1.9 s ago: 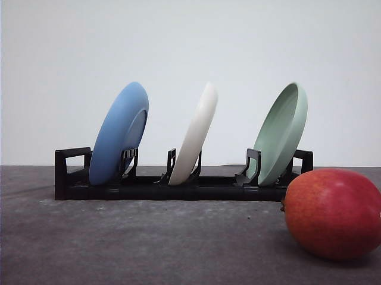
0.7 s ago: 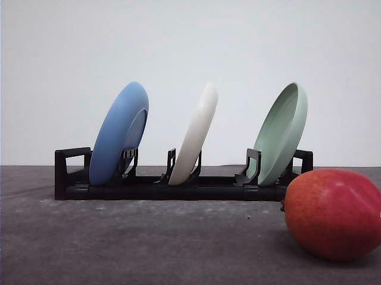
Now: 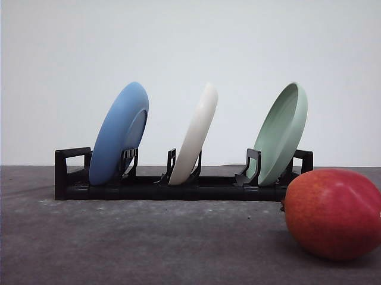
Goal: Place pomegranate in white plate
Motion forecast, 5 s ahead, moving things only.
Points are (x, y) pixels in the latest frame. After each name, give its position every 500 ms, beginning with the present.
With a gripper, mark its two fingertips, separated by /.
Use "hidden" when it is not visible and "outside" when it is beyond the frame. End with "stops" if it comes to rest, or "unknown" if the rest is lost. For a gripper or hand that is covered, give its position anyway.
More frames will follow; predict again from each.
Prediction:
white plate: (193, 134) (193, 134) (193, 134) (193, 134) (193, 134) (192, 134) (189, 106) (184, 65) (146, 70) (133, 122) (141, 194)
robot's left gripper: outside outside (128, 19)/(147, 5) (187, 75)/(207, 71) (207, 118)/(228, 118) (218, 124)/(219, 123) (213, 77)/(213, 77) (203, 20)/(203, 20) (173, 7)/(174, 6) (145, 104)/(146, 104) (135, 223)/(134, 225)

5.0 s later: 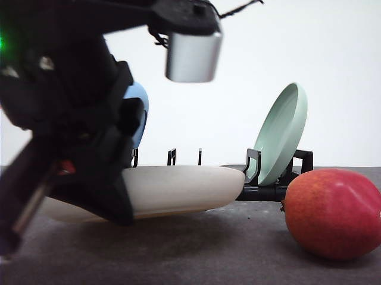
white plate: (141, 194) (141, 226) (142, 232) stops
red pomegranate: (334, 214) (334, 214) (334, 214) (334, 214) (334, 214) (334, 214) (334, 214) (334, 214) (345, 217) (279, 179) (227, 167)
robot's left gripper: (133, 223)/(133, 225) (136, 233)/(124, 275) (122, 138)/(132, 135) (51, 79)/(72, 69) outside outside outside outside outside stops
robot's right gripper: outside outside outside outside outside outside (320, 109)/(365, 132) (291, 209)/(345, 213) (310, 237)/(350, 237) (271, 163)/(306, 170) (132, 189)/(172, 193)

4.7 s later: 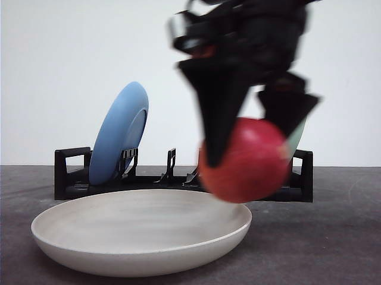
red pomegranate: (245, 160) (215, 172) (186, 184) (157, 195) (152, 200) stops
robot's right gripper: (208, 173)/(244, 178) (117, 196)/(157, 200) (111, 209)/(158, 212) (110, 209)/(159, 212) (98, 208)/(156, 212) (103, 85)/(151, 106) (242, 96)/(275, 122) (308, 106)/(341, 131) (319, 110)/(320, 111) (317, 107)/(318, 108) (317, 107)/(318, 108)

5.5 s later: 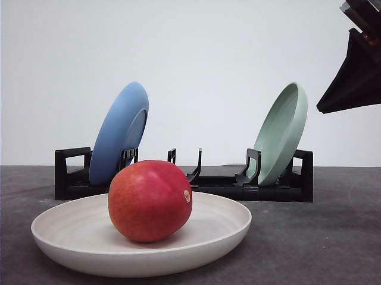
robot's right gripper: (317, 107)/(318, 108) (317, 107)/(318, 108) outside outside outside stops

